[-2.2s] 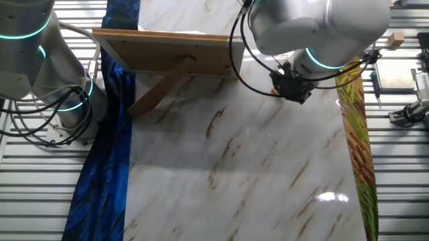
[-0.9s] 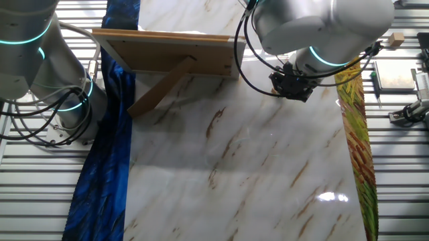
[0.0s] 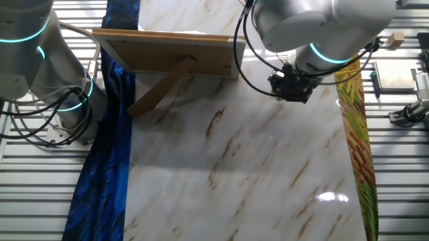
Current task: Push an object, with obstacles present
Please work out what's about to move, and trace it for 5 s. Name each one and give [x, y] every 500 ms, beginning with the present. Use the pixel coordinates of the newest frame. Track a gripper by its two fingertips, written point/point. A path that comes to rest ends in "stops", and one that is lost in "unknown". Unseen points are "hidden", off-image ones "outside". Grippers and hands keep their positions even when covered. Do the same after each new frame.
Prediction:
small wooden cube: [276, 91] hidden [272, 86] [269, 80] [269, 80] hidden [269, 78] [266, 67] [263, 61] [261, 58] [259, 56]
gripper: [278, 100]/[278, 100] [277, 99]/[277, 99] [277, 87]/[277, 87] [276, 79]/[276, 79] [278, 84]/[278, 84] [269, 88]/[269, 88] [270, 82]/[270, 82] [268, 73]/[268, 73] [266, 66]/[266, 66] [265, 60]/[265, 60] [265, 59]/[265, 59]

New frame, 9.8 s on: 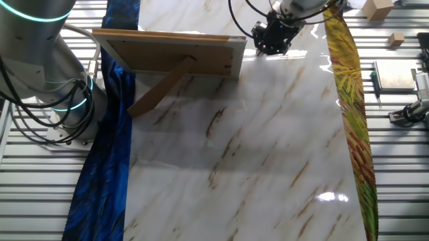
small wooden cube: [260, 50] [261, 43] [262, 37] [264, 36] [265, 35] [265, 35] [265, 35] [265, 35] [265, 35] [261, 33] [255, 29]
gripper: [258, 56]/[258, 56] [259, 47]/[259, 47] [258, 40]/[258, 40] [257, 37]/[257, 37] [257, 36]/[257, 36] [262, 37]/[262, 37] [272, 38]/[272, 38] [274, 39]/[274, 39] [270, 39]/[270, 39] [263, 38]/[263, 38] [257, 35]/[257, 35]

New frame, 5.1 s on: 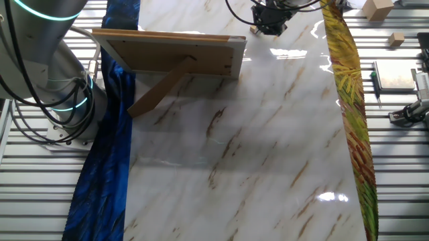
small wooden cube: [254, 29] [251, 26] [251, 26] [251, 26] [251, 26] [251, 26] [251, 26] [250, 25] [241, 20] [235, 15] [231, 12]
gripper: [256, 34]/[256, 34] [254, 32]/[254, 32] [254, 32]/[254, 32] [254, 32]/[254, 32] [255, 31]/[255, 31] [258, 33]/[258, 33] [259, 31]/[259, 31] [252, 30]/[252, 30] [242, 24]/[242, 24] [236, 21]/[236, 21] [234, 18]/[234, 18]

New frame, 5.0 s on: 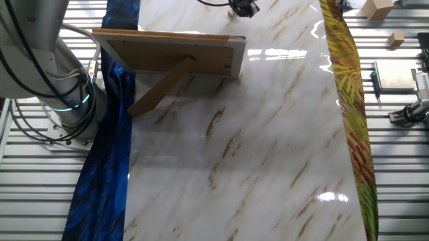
gripper: [234, 18]/[234, 18] [234, 17]/[234, 17] [234, 16]/[234, 16] [233, 16]/[233, 16] [233, 16]/[233, 16] [233, 16]/[233, 16] [233, 16]/[233, 16] [233, 16]/[233, 16] [234, 16]/[234, 16] [234, 15]/[234, 15] [227, 10]/[227, 10]

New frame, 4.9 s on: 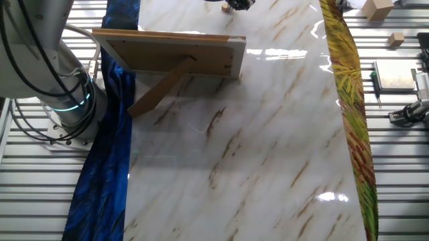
gripper: [228, 12]/[228, 12] [224, 9]/[224, 9] [229, 12]/[229, 12] [243, 17]/[243, 17] [252, 17]/[252, 17] [252, 17]/[252, 17] [252, 18]/[252, 18] [274, 29]/[274, 29] [286, 37]/[286, 37] [286, 37]/[286, 37] [292, 53]/[292, 53]

